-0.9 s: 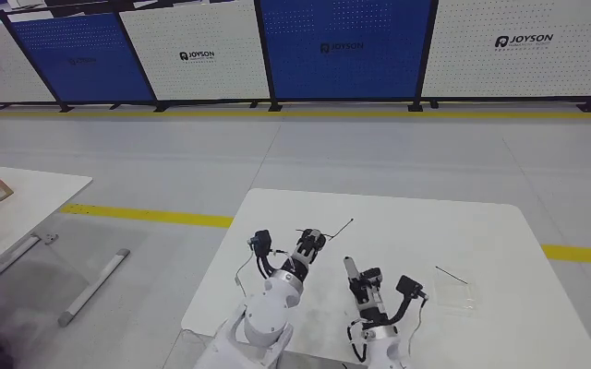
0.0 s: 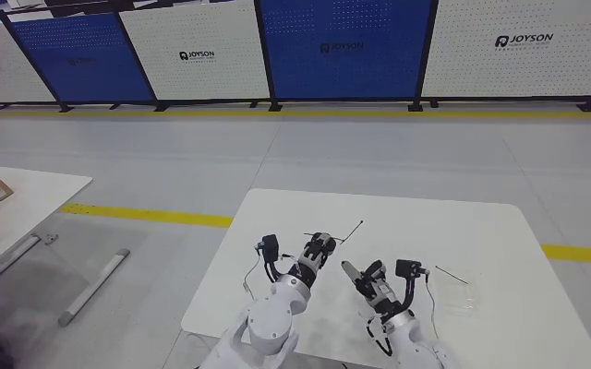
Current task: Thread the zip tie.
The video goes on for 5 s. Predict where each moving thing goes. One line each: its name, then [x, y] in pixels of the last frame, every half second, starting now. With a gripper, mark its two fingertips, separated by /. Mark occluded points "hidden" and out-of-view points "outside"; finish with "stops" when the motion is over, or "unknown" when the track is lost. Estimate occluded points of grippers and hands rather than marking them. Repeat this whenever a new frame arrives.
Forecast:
black zip tie: [351, 232] [351, 234] [353, 234] [354, 236] [355, 237] [356, 240] [356, 242] stops
robot's left gripper: [328, 231]/[328, 231] [329, 234]/[329, 234] [331, 234]/[331, 233] [333, 234]/[333, 234] [334, 234]/[334, 234] [335, 237]/[335, 237] stops
robot's right gripper: [342, 263]/[371, 265] [340, 263]/[381, 257] [346, 258]/[387, 252] [342, 255]/[377, 248] [343, 249]/[352, 247] [338, 250]/[352, 245] [341, 249]/[348, 246] [339, 249]/[346, 246] [341, 250]/[341, 250] [340, 252]/[346, 249] [340, 252]/[348, 248]

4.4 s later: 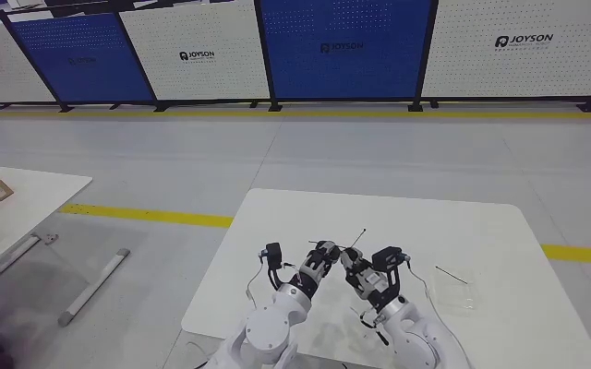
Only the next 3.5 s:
black zip tie: [354, 243] [353, 244] [352, 246] [352, 247] [350, 248] [345, 248] [344, 254] [355, 243]
robot's right gripper: [341, 251]/[342, 251] [341, 252]/[347, 249] [338, 251]/[348, 247] [344, 250]/[344, 249] [342, 251]/[343, 251] [341, 253]/[342, 253] [338, 254]/[339, 254] [351, 249]/[365, 245]

